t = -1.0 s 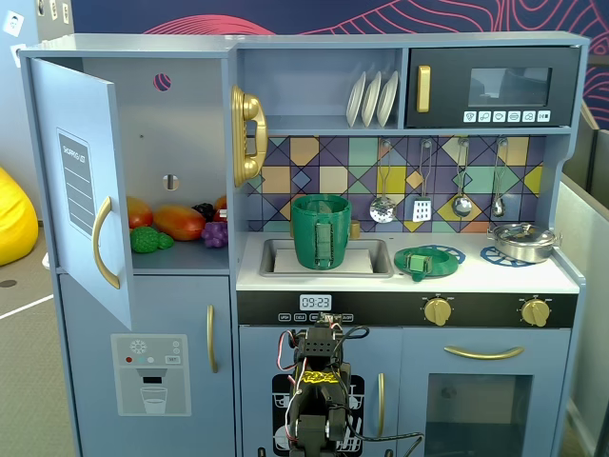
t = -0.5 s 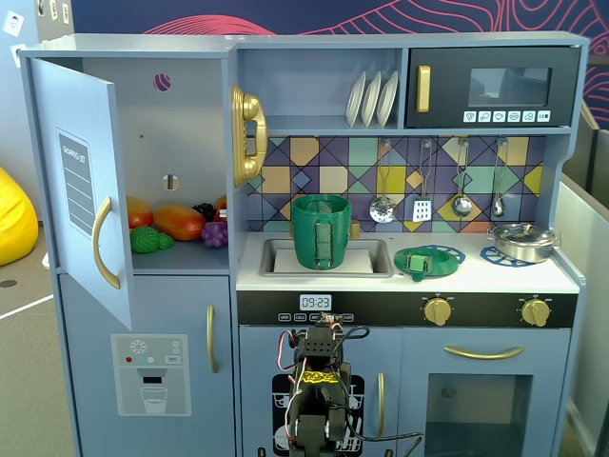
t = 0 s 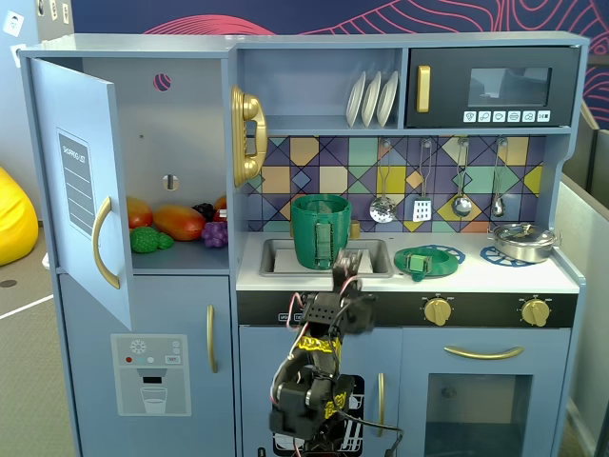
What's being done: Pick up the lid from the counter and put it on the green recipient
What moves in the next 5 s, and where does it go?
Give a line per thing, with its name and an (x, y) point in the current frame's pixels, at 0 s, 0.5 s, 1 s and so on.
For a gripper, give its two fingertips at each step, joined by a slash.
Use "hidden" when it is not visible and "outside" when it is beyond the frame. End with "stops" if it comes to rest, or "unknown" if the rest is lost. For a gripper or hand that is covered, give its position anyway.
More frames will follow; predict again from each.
green lid: (426, 262) (426, 262) (426, 262) (426, 262) (426, 262) (425, 250) (417, 223) (365, 180) (326, 184) (322, 195) (322, 200)
black robot gripper: (350, 289)/(358, 291) (377, 275)/(393, 279) (400, 268)/(420, 271) (408, 261)/(428, 264) (411, 261)/(428, 264) (411, 249)/(426, 252) (404, 224)/(420, 227) (356, 181)/(372, 183) (320, 185)/(336, 185) (319, 195)/(334, 195) (319, 200)/(334, 200)

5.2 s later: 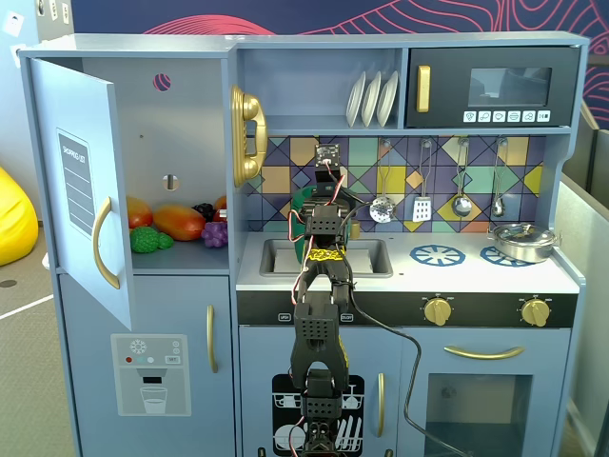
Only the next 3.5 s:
black robot gripper: (320, 200)/(335, 200) (320, 201)/(335, 201) (319, 202)/(334, 202) (315, 200)/(333, 200) (312, 194)/(335, 194) (310, 201)/(336, 201) (315, 256)/(332, 256) (319, 311)/(329, 311)

